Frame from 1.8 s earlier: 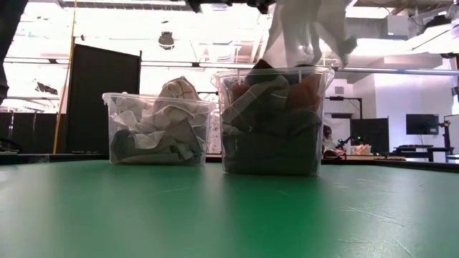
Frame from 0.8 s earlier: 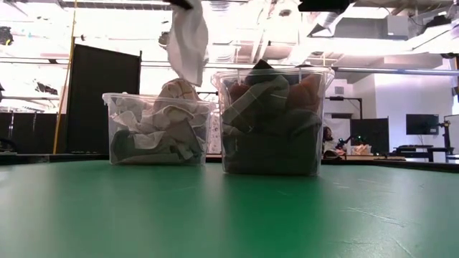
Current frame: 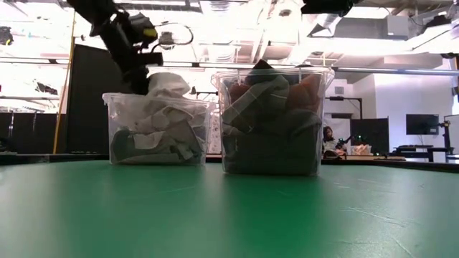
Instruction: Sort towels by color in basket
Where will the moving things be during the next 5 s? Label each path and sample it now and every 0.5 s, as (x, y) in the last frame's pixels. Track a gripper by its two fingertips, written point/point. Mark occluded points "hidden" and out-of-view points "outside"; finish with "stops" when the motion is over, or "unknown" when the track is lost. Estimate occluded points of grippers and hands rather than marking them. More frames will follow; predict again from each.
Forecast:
white towel: (156, 94) (154, 108) (155, 106) (154, 102) (151, 97) stops
left gripper: (144, 102)/(147, 101) (137, 116)/(142, 115) (137, 116)/(144, 114) (137, 96)/(144, 91) (139, 57)/(141, 49) (129, 28)/(126, 16) (122, 41)/(117, 26) (127, 60)/(125, 45) (129, 74)/(131, 60) (129, 73)/(125, 58) (129, 72)/(120, 57)
right gripper: (301, 11)/(303, 1) (302, 14)/(304, 4) (303, 18)/(306, 6) (303, 18)/(306, 6) outside (378, 10)/(383, 3) (388, 23)/(398, 8) (382, 17)/(391, 3) (370, 24)/(376, 12) (363, 46)/(367, 35) (356, 67)/(358, 59)

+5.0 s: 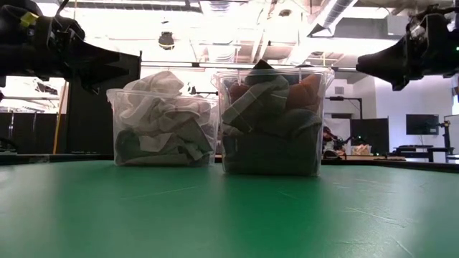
left gripper: (129, 72)/(120, 57) (129, 72)/(120, 57) (129, 72)/(120, 57) (129, 72)/(120, 57) (129, 72)/(120, 57) (129, 72)/(120, 57) (129, 72)/(120, 57) (130, 81)/(121, 66) (131, 88)/(121, 74) stops
right gripper: (356, 67)/(358, 59) (356, 75)/(358, 66) stops

